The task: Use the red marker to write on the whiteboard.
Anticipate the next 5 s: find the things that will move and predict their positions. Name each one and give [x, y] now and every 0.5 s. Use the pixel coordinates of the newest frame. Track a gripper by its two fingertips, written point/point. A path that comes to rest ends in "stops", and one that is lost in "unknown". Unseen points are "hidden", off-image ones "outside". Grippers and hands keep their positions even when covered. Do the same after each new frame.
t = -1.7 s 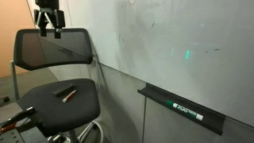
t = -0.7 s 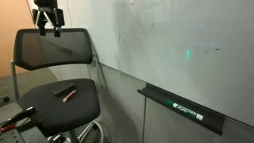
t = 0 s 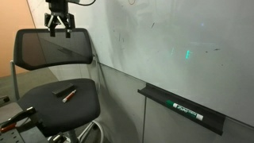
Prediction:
gripper: [68, 38]/[54, 37] [82, 44]/[70, 42] [77, 47]/[67, 43] [61, 48]/[50, 44] [37, 52]/[23, 50] [52, 50]/[39, 55] [60, 51]/[47, 56] [61, 52]/[48, 57] [75, 61]/[60, 63] [76, 79]/[61, 79] [77, 90]/[62, 89]

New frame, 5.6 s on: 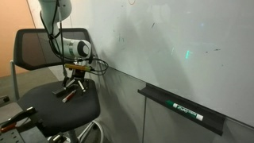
red marker: [69, 96] [69, 96] [69, 96] [69, 96] [67, 94] [65, 92] [71, 80] [82, 62] [92, 44] [102, 33] [107, 29]
gripper: [81, 96]/[66, 94] [82, 96]/[69, 94] [77, 97]/[65, 94] [73, 99]/[66, 97] [70, 99]/[67, 98] [66, 97]/[63, 96] [72, 83]/[69, 82] [85, 63]/[82, 63] [95, 44]/[92, 45] [105, 33]/[103, 34] [111, 28]/[108, 30]

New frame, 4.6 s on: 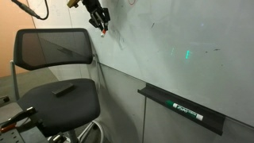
red marker: [104, 31] [107, 29] [107, 29] [107, 32] [107, 38] [106, 43] [105, 41] [107, 32] [112, 23] [118, 21] [116, 23]
gripper: [108, 31]/[105, 33] [111, 28]/[108, 30] [111, 28]/[108, 30] [111, 33]/[108, 35] [111, 35]/[108, 37] [109, 47]/[107, 48] [107, 42]/[105, 44] [109, 34]/[107, 36] [115, 22]/[113, 25] [121, 21]/[119, 23] [120, 21]/[118, 24]

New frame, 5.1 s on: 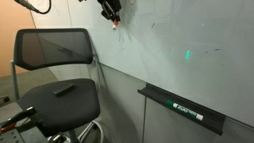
red marker: [116, 23] [115, 27] [114, 31] [102, 53] [87, 78] [79, 94] [79, 94] [80, 93] [77, 95] [71, 99] [58, 101]
gripper: [120, 22]/[117, 24] [119, 27]/[117, 29] [118, 31]/[116, 33] [105, 53]/[103, 55] [89, 80]/[86, 81] [79, 99]/[75, 98] [71, 99]/[68, 98] [76, 97]/[72, 96] [83, 96]/[78, 95] [86, 97]/[74, 94] [87, 96]/[73, 93]

